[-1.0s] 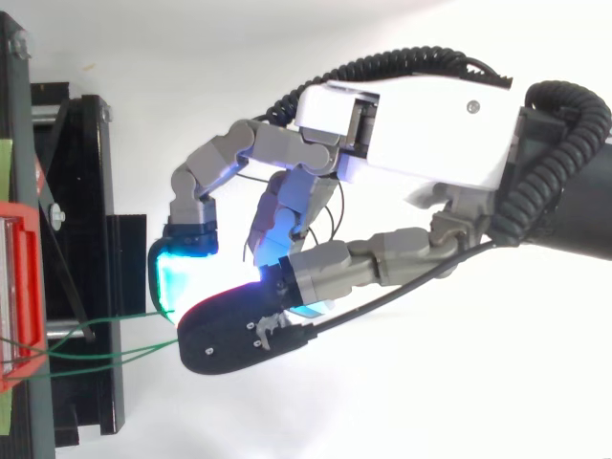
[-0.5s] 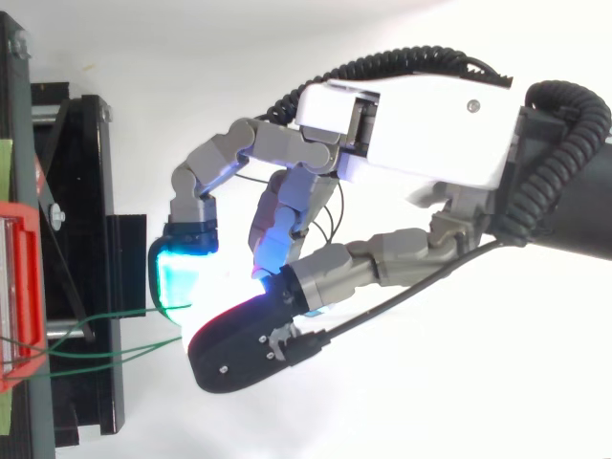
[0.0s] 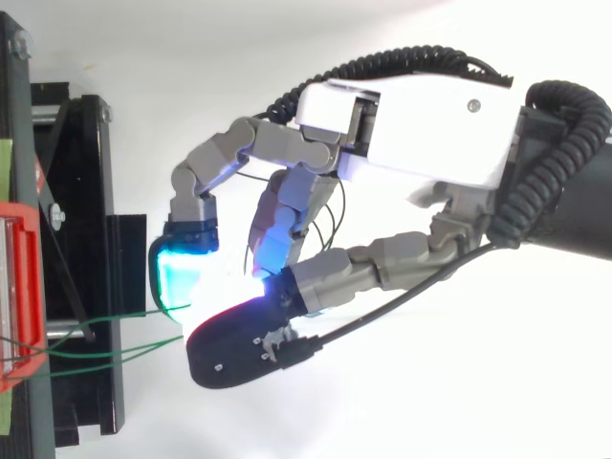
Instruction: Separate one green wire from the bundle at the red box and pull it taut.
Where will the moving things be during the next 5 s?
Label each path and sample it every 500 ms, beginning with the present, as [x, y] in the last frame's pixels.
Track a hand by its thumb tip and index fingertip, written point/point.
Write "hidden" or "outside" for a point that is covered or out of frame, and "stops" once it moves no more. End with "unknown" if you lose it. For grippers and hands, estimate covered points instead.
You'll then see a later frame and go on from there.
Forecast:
thin green wire: [191, 304] [186, 300] [182, 296] [187, 292] [192, 287] stops
thin green wire: [206, 311] [196, 309] [186, 308] [174, 298] [162, 289] [155, 283] [155, 284] stops
thin green wire: [176, 335] [168, 328] [161, 322] [153, 322] [144, 322] [141, 326] stops
robot hand: [187, 342]/[179, 317] [200, 334]/[188, 310] [212, 325]/[198, 303] [233, 315]/[218, 294] [254, 305]/[238, 285] [267, 299]/[251, 279] stops

